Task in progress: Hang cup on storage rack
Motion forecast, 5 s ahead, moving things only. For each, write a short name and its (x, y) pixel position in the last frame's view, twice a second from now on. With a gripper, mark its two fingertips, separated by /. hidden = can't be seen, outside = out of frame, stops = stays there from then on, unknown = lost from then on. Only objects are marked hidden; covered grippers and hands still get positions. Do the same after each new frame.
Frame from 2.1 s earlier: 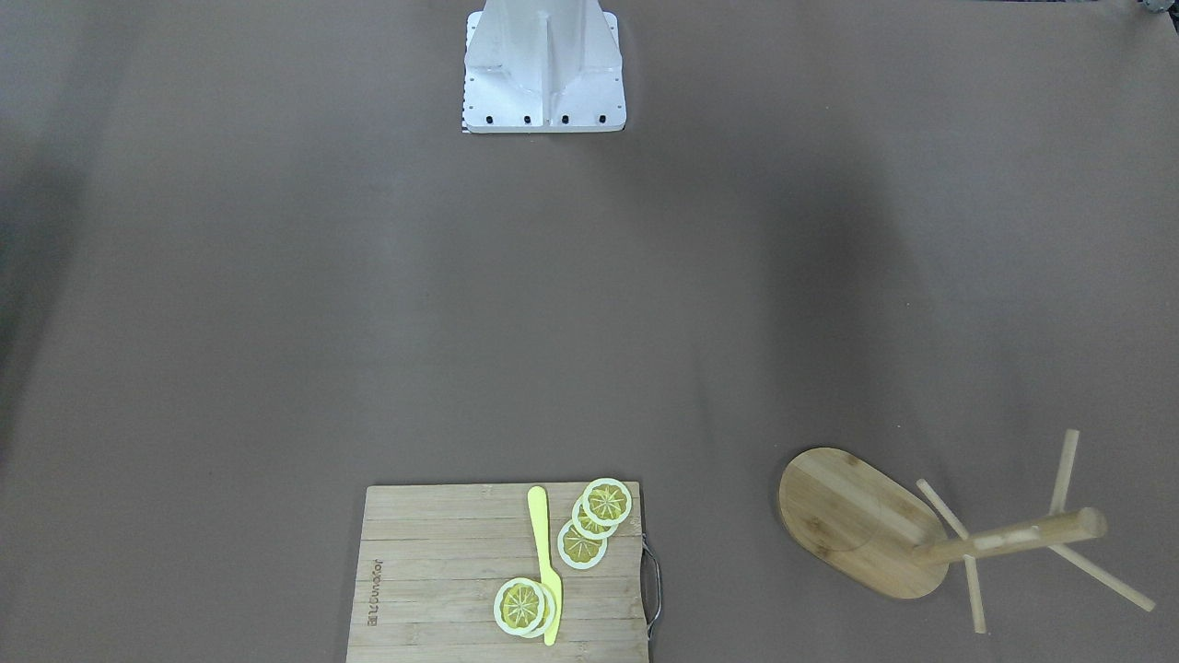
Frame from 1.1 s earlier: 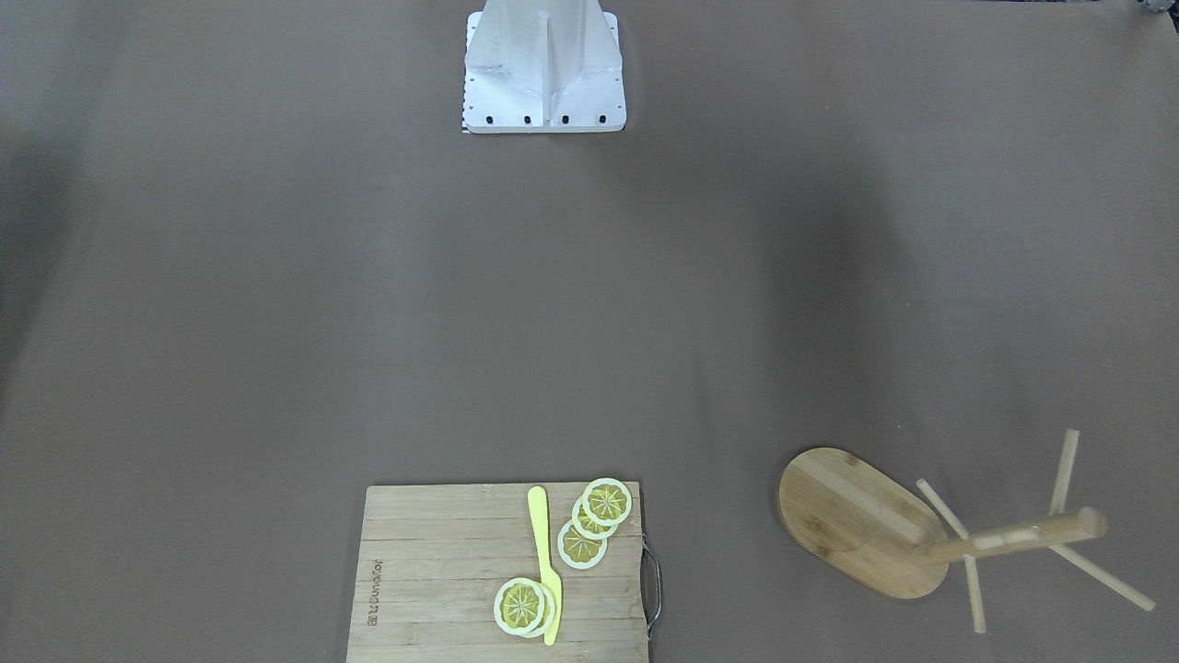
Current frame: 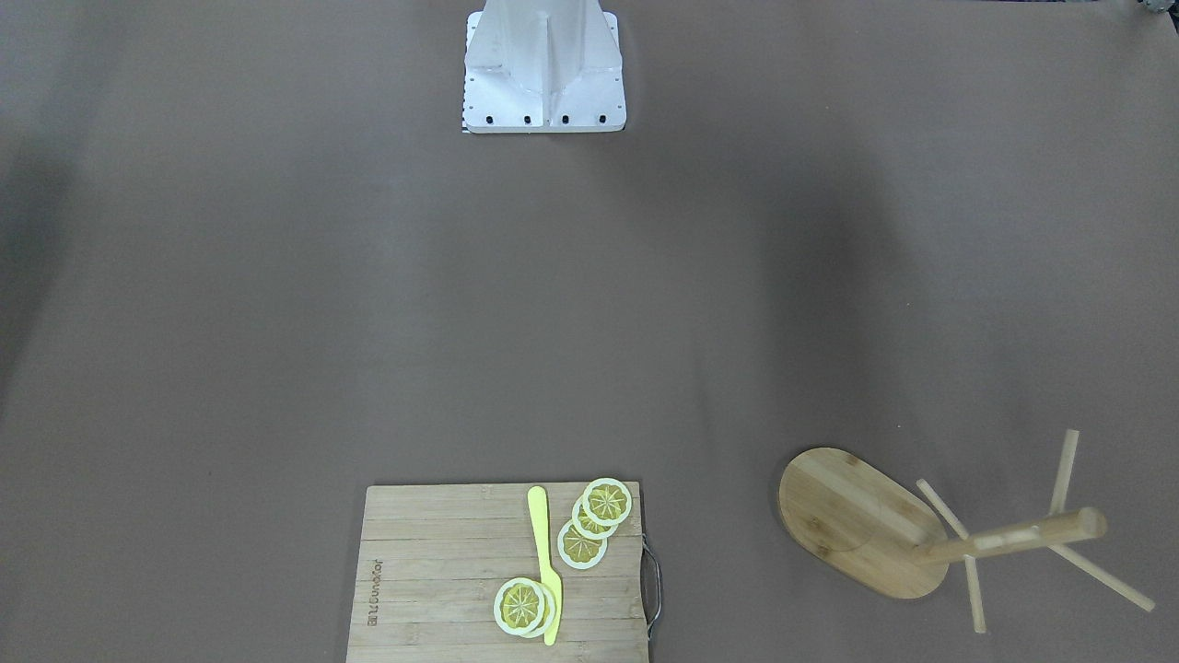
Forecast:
blue mug with yellow interior: hidden hidden hidden hidden hidden hidden (181, 413) (338, 335) (414, 332) (489, 329) (526, 325)
robot's right gripper: outside outside outside outside outside outside (139, 393)/(137, 392) (300, 313)/(298, 312) (413, 294)/(411, 293) (474, 304)/(472, 303) (500, 305)/(498, 303)

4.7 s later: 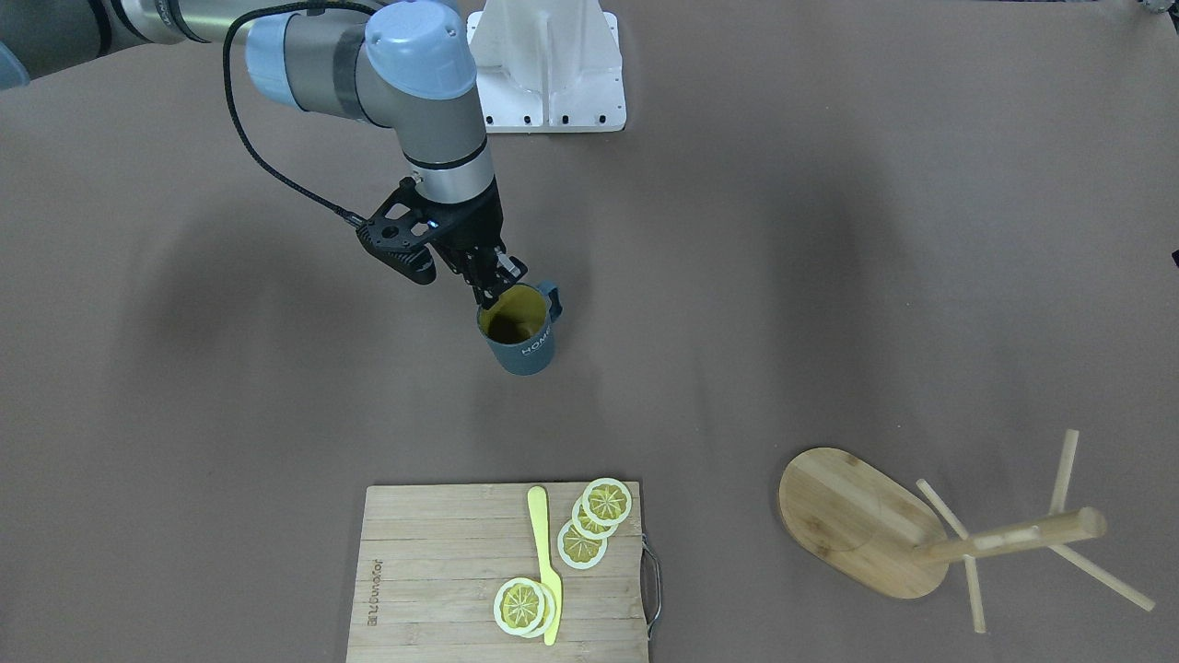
blue mug with yellow interior: (519, 328) (531, 323) (542, 317) stops
robot's left gripper: outside outside outside outside outside outside outside/(1173, 289) (1075, 322)/(1010, 313) (867, 331)/(801, 315) (711, 313)/(645, 287) (638, 278)/(579, 250)
robot's right gripper: (489, 307)/(487, 306) (508, 300)/(505, 299) (519, 296)/(517, 295) (520, 294)/(517, 293) (530, 299)/(511, 286) (546, 299)/(494, 266) (475, 321)/(420, 285) (289, 388)/(230, 349) (139, 420)/(71, 385) (109, 428)/(40, 394) (110, 429)/(41, 395)

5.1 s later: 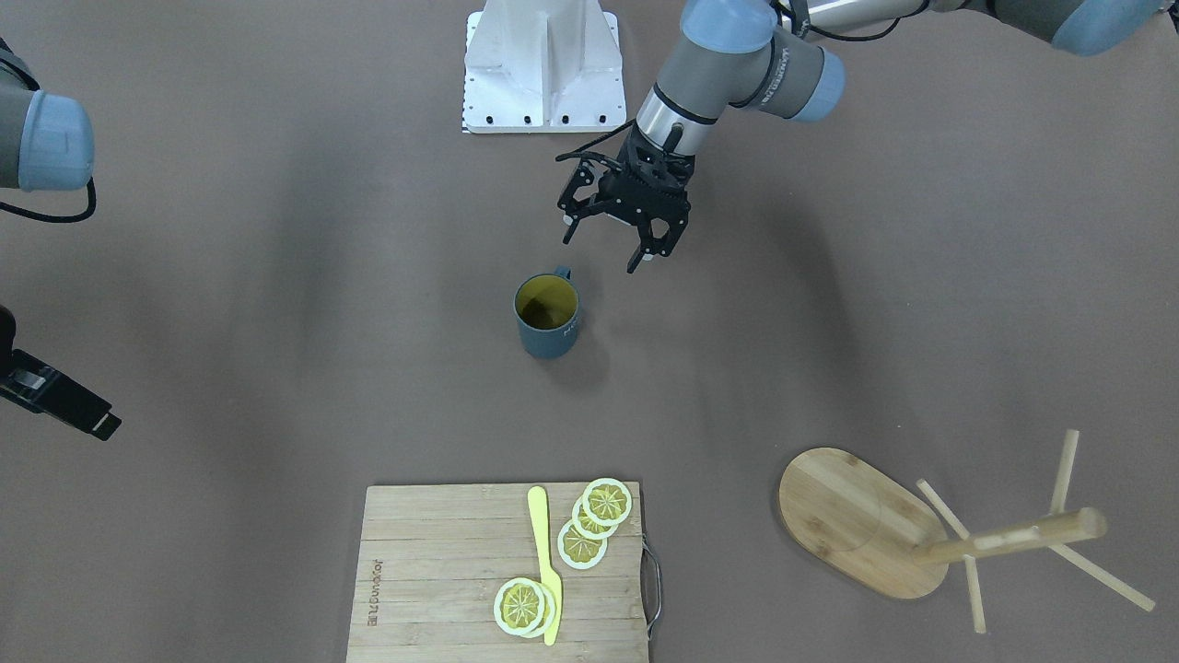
robot's left gripper: (627, 270)/(568, 243) (602, 251)/(546, 223) (599, 255)/(544, 231) (597, 263)/(544, 238) (594, 266)/(541, 242) (585, 275)/(535, 250) (584, 275)/(534, 250) (578, 275)/(535, 253) (573, 277)/(535, 258) (573, 285)/(535, 266) (573, 295)/(538, 279)

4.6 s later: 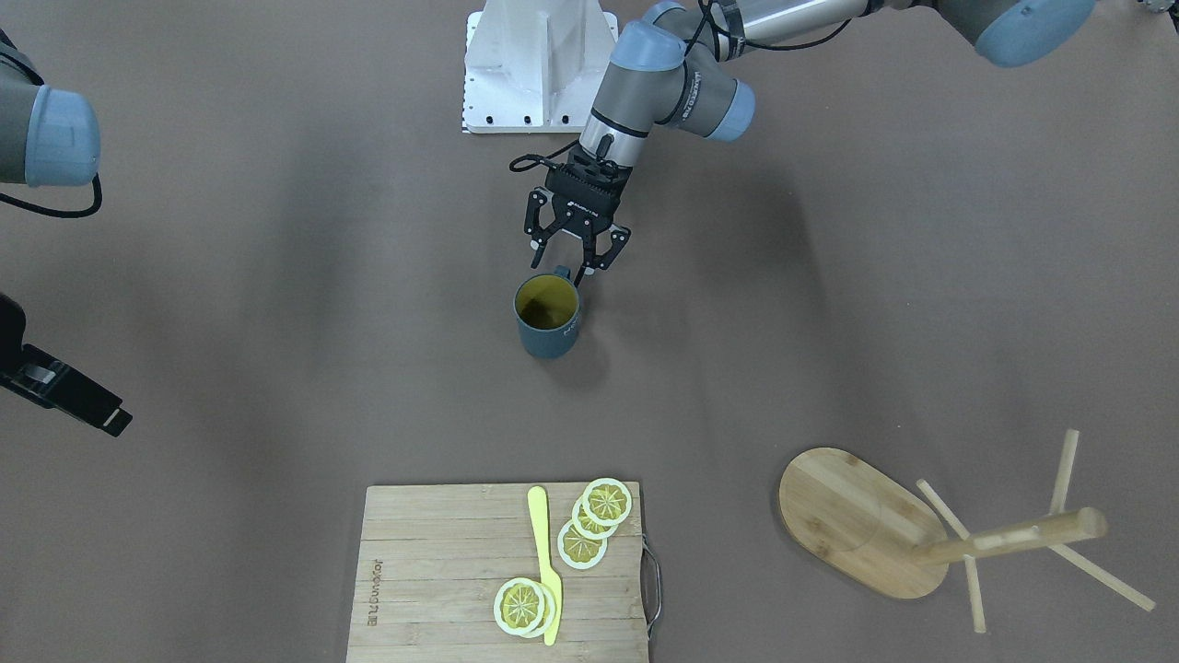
blue mug with yellow interior: (547, 315) (548, 314) (548, 314) (549, 313) (550, 321) (594, 341) (670, 370) (753, 380) (837, 388) (871, 408) (884, 432)
robot's left gripper: (572, 286)/(535, 268) (572, 295)/(539, 280) (561, 293)/(549, 288) (556, 292)/(544, 286) (545, 290)/(531, 283) (575, 312)/(561, 306) (659, 333)/(646, 326) (743, 324)/(737, 318) (816, 345)/(816, 341) (816, 364)/(819, 360) (823, 385)/(830, 380)

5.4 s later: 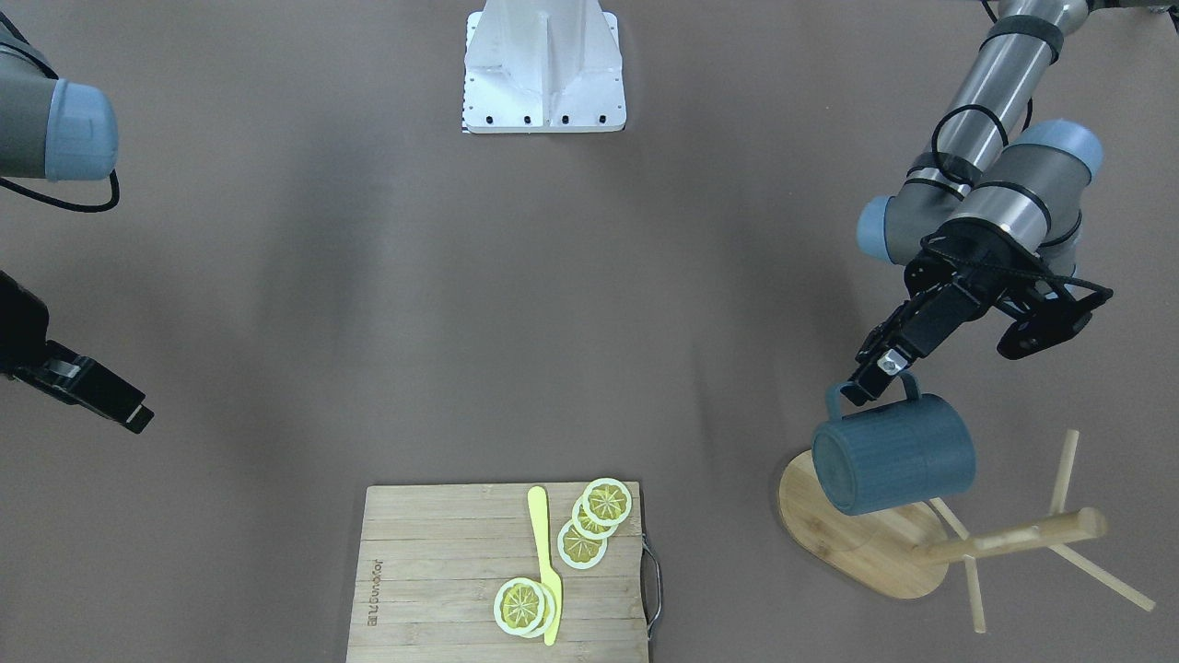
blue mug with yellow interior: (893, 451) (899, 470) (904, 490) (910, 510) (918, 532) (931, 547) (949, 558) (965, 567) (964, 561) (964, 555) (964, 548)
robot's left gripper: (849, 399)/(859, 395) (836, 414)/(846, 408) (853, 440)/(864, 437) (870, 457)/(883, 454) (870, 479)/(883, 476) (882, 502)/(894, 501) (907, 516)/(921, 515) (915, 519)/(930, 518) (917, 517)/(931, 517) (914, 505)/(928, 504) (916, 488)/(930, 488)

